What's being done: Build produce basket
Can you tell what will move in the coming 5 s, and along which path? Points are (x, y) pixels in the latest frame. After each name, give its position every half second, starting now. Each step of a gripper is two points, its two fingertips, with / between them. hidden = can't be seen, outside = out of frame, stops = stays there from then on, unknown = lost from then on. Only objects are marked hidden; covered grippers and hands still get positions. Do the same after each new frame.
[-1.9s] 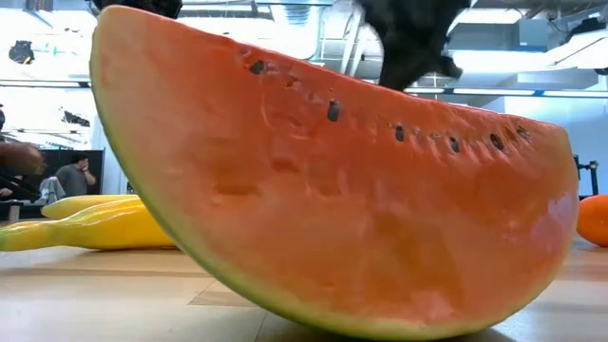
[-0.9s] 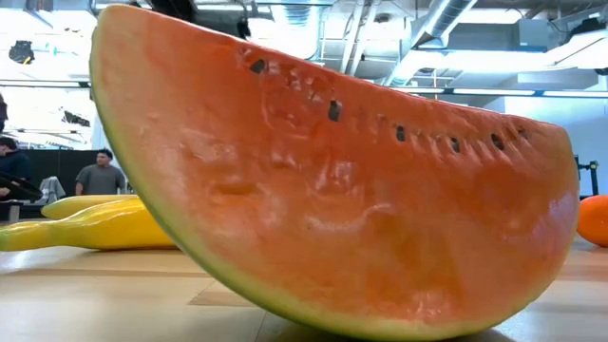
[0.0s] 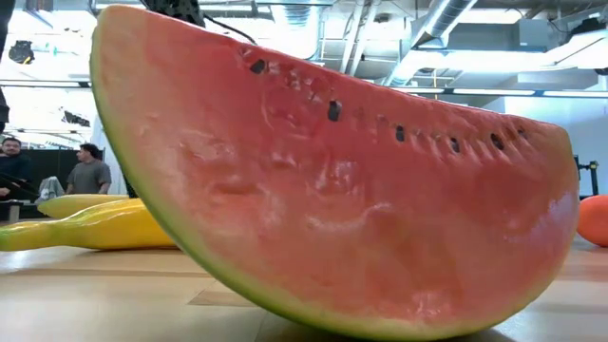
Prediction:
yellow banana: (114, 209) (103, 210) (202, 114) (283, 48) (314, 47) hidden hidden hidden hidden hidden hidden
robot's left gripper: (145, 195)/(135, 198) (135, 202)/(132, 202) (172, 135)/(171, 133) (289, 21)/(291, 17) (325, 71)/(327, 69) (337, 133)/(340, 133) (327, 147)/(330, 147) (299, 157)/(301, 158) (300, 172)/(303, 173) (297, 175)/(303, 178) (316, 133)/(326, 134)

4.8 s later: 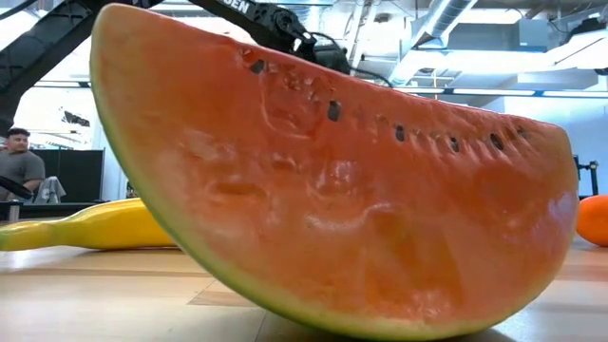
robot's left gripper: (302, 163)/(310, 166) (310, 88)/(319, 86) (282, 14)/(294, 10) outside outside (281, 3)/(290, 0) stops
robot's right gripper: outside outside outside (584, 24)/(585, 29) outside outside (596, 197)/outside (560, 216)/(589, 224) (544, 207)/(568, 217) (594, 217)/outside outside

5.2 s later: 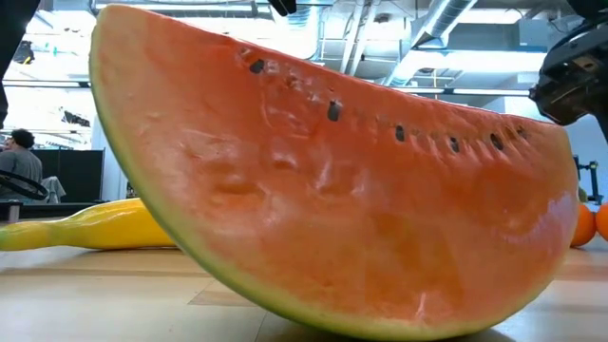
cluster of oranges with leaves: (595, 223) (594, 223) (593, 222) (579, 222) hidden (512, 99) (481, 68) (450, 37) (419, 6) (407, 2) (405, 0)
robot's left gripper: (282, 5)/(289, 3) (284, 4)/(292, 2) (284, 4)/(292, 1) (284, 4)/(292, 1) (284, 4)/(292, 1) outside outside outside outside outside outside
robot's right gripper: outside outside outside (591, 225)/outside (582, 220)/(584, 221) (466, 96)/(466, 96) (432, 27)/(432, 27) outside outside outside outside

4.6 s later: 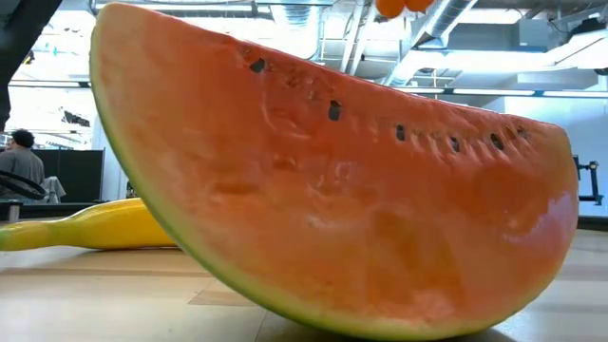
cluster of oranges with leaves: (405, 1) (405, 0) (403, 2) (403, 3) (386, 20) (363, 41) hidden hidden hidden hidden hidden
robot's left gripper: outside outside outside outside outside (342, 54)/(342, 54) (326, 127)/(326, 127) (338, 135)/(338, 135) (341, 144)/(341, 144) (341, 170)/(341, 170) (339, 168)/(341, 167)

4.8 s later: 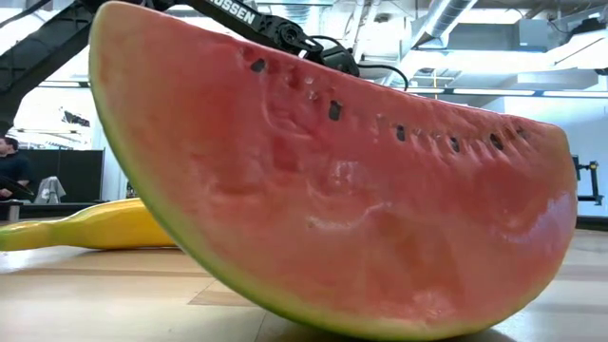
robot's left gripper: (342, 170)/(342, 170) (334, 143)/(339, 142) (285, 48)/(288, 47) outside (174, 9)/(178, 6) outside outside outside outside stops
robot's right gripper: outside outside outside outside outside outside outside outside (460, 66)/(460, 66) (346, 75)/(346, 75) (339, 169)/(339, 169)

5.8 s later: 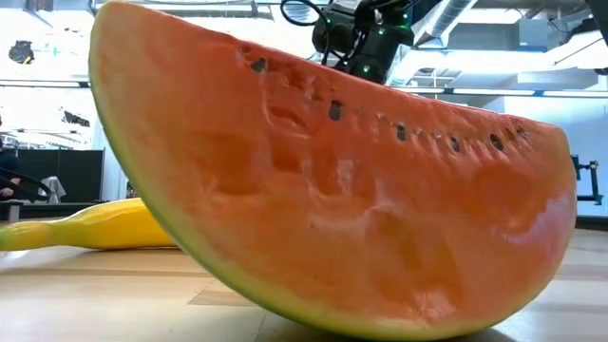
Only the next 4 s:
robot's left gripper: outside outside outside outside outside outside outside outside (205, 63)/(201, 58)
robot's right gripper: (329, 154)/(329, 154) (341, 158)/(341, 158) (346, 166)/(346, 166) (335, 162)/(335, 162) (338, 176)/(338, 176) (334, 186)/(334, 186) (335, 182)/(333, 180) (326, 127)/(328, 127) (330, 26)/(336, 35)

